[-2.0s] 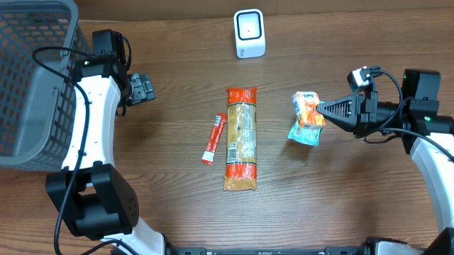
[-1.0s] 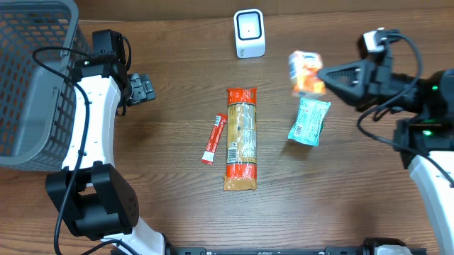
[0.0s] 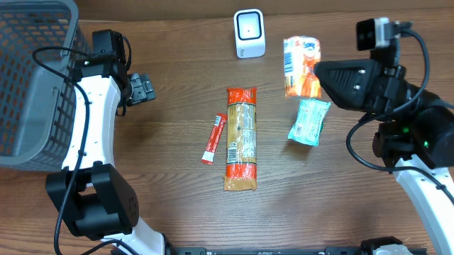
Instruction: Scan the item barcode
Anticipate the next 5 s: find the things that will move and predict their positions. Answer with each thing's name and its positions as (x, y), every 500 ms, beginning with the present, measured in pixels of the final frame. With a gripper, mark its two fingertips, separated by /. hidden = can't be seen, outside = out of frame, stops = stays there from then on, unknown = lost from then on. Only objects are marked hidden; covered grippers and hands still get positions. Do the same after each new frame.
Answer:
small orange tissue pack: (302, 67) (314, 68) (298, 85) (276, 110) (267, 119) (264, 116) (260, 69) (255, 37) (252, 27) (248, 17) hidden
right gripper: (315, 69)/(315, 74) (326, 69)/(326, 74) (309, 85)/(310, 90) (285, 107)/(286, 111) (274, 117)/(276, 121) (269, 113)/(270, 117) (259, 64)/(260, 70) (252, 32)/(253, 37) (249, 24)/(252, 27) (246, 15)/(251, 16) (245, 13)/(251, 13)

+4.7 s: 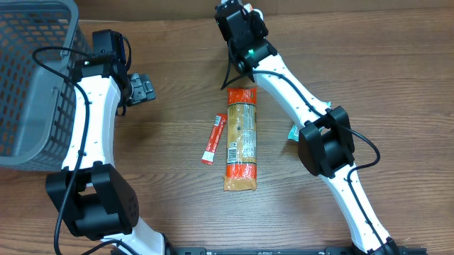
small orange tissue pack: (247, 13) hidden hidden (387, 118) (374, 125) (377, 131) (380, 136) stops
right gripper: (245, 12)/(250, 12) (245, 14)/(251, 14) (287, 42)/(293, 43) (356, 88)/(362, 91) (375, 118)/(381, 121) (360, 111)/(380, 120) (347, 106)/(377, 119) (338, 106)/(366, 117) (328, 108)/(354, 119) (321, 108)/(342, 119) (317, 106)/(332, 119)

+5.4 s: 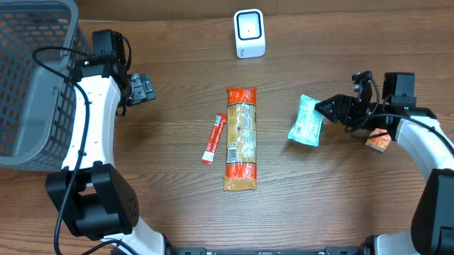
teal wipes packet: (309, 120) (309, 120) (309, 120) (307, 121) (305, 123) (308, 127) (310, 131) (312, 130) (313, 129) (311, 122) (298, 94)
right gripper: (315, 106)/(331, 119) (314, 108)/(329, 120) (313, 108)/(327, 119) (312, 108)/(321, 115) (314, 109)/(316, 112) (316, 112)/(318, 115) (319, 115)/(320, 118) (320, 114)/(321, 117) (320, 111)/(322, 114) (318, 104)/(319, 107) (302, 77)/(304, 80)

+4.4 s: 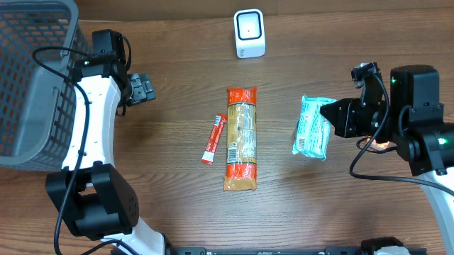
teal wipes packet: (314, 127) (300, 99) (286, 71) (272, 43) (265, 29) (258, 15) (250, 13) (243, 21) stops
right gripper: (321, 109)/(322, 113) (306, 82)/(307, 86) (290, 55)/(292, 59) (275, 28)/(277, 32) (266, 21)/(268, 24) (256, 14)/(259, 16) (248, 17)/(251, 18) (240, 26)/(243, 28) stops

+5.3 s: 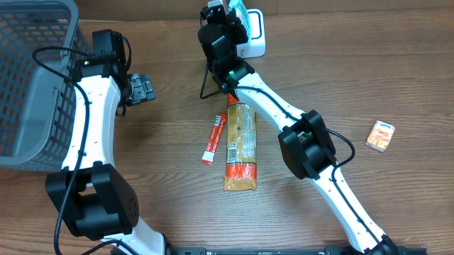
small orange tissue pack: (380, 136) (380, 136) (380, 136) (380, 136) (380, 136) (380, 136) (380, 136) (380, 136) (382, 137) (391, 140) (403, 143)
teal wipes packet: (239, 19) (243, 22) (244, 22) (246, 24) (243, 24) (241, 24) hidden (353, 58) (361, 96) (371, 137) (373, 143)
right gripper: (237, 24)/(240, 24) (240, 26)/(243, 26) (240, 26)/(243, 26) (240, 29)/(243, 29) (238, 29)/(241, 29) (237, 29)/(240, 29) (243, 17)/(246, 17) (311, 30)/(314, 31) (366, 78)/(370, 79) (367, 107)/(383, 112) (330, 100)/(363, 110)

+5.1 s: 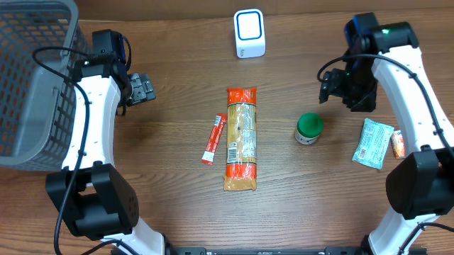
right gripper: (321, 101)/(353, 110) (302, 113)/(335, 122) (296, 122)/(328, 129) (297, 122)/(324, 128) (297, 123)/(324, 128) (298, 123)/(324, 130) (299, 124)/(325, 129) (300, 124)/(325, 131) (299, 121)/(324, 127) (299, 123)/(325, 128) (301, 127)/(327, 132)

